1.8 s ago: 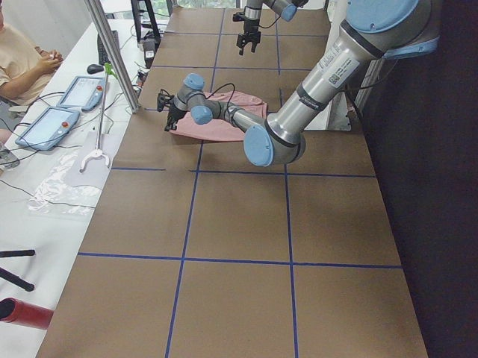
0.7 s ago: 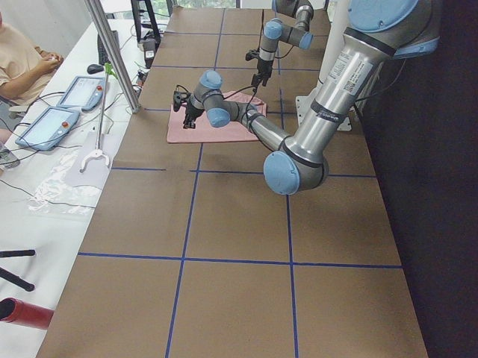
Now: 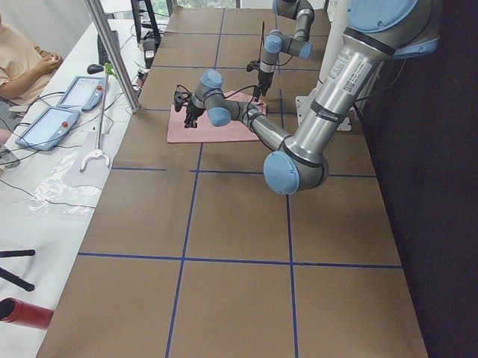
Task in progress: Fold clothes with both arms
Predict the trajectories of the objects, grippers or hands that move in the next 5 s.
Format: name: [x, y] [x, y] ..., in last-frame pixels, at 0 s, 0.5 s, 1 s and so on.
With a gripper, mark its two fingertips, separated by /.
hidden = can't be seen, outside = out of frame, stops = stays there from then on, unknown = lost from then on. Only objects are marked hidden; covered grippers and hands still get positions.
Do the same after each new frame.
robot's left gripper: [187, 128]/[186, 123] [187, 127]/[186, 123] [187, 127]/[186, 123] [187, 127]/[187, 123] [187, 127]/[187, 123] [187, 127]/[187, 123] [187, 128]/[187, 123] [191, 125]/[190, 120] [227, 123]/[225, 119] [254, 134]/[252, 130] [264, 138]/[261, 133]
robot's right gripper: [257, 102]/[264, 96] [259, 104]/[265, 100] [260, 104]/[263, 102] [260, 104]/[263, 102] [258, 104]/[264, 100] [259, 104]/[264, 100] [261, 102]/[261, 102] [261, 101]/[261, 101] [265, 97]/[265, 97] stops

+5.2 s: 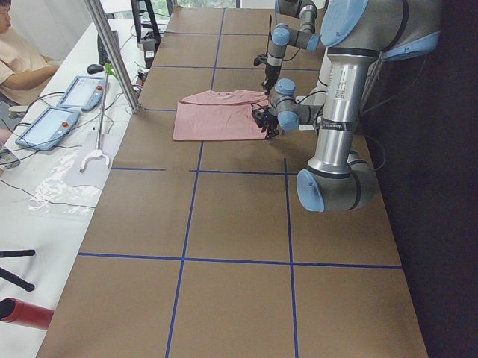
robot's left gripper: [267, 138]/[263, 132] [274, 139]/[271, 133] [275, 138]/[273, 134] [274, 135]/[274, 135] [280, 121]/[280, 121] [260, 102]/[260, 102] [227, 109]/[227, 109] [213, 114]/[213, 114] [205, 119]/[205, 119] [184, 132]/[184, 128] [178, 135]/[179, 127]
robot's right gripper: [267, 95]/[267, 95] [267, 95]/[267, 95] [267, 95]/[267, 95] [267, 95]/[267, 95] [274, 86]/[274, 86] [263, 73]/[263, 72] [230, 74]/[230, 74] [216, 81]/[216, 81] [212, 85]/[212, 84] [196, 93]/[200, 92] [185, 82]/[195, 78]

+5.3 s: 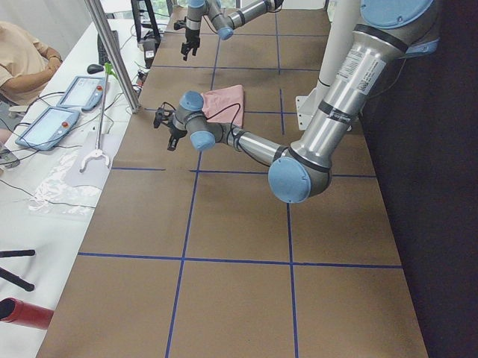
robot's left gripper: [169, 151]/[172, 142] [155, 201]/[163, 190] [156, 224]/[165, 210] [180, 245]/[189, 222] [188, 253]/[198, 226] [192, 250]/[202, 224] [191, 248]/[202, 222] [191, 248]/[202, 222] [195, 251]/[205, 225] stops
robot's right gripper: [186, 61]/[195, 56] [195, 22]/[200, 19] [211, 7]/[213, 2] [224, 6]/[225, 1] [228, 3]/outside [229, 3]/outside stops

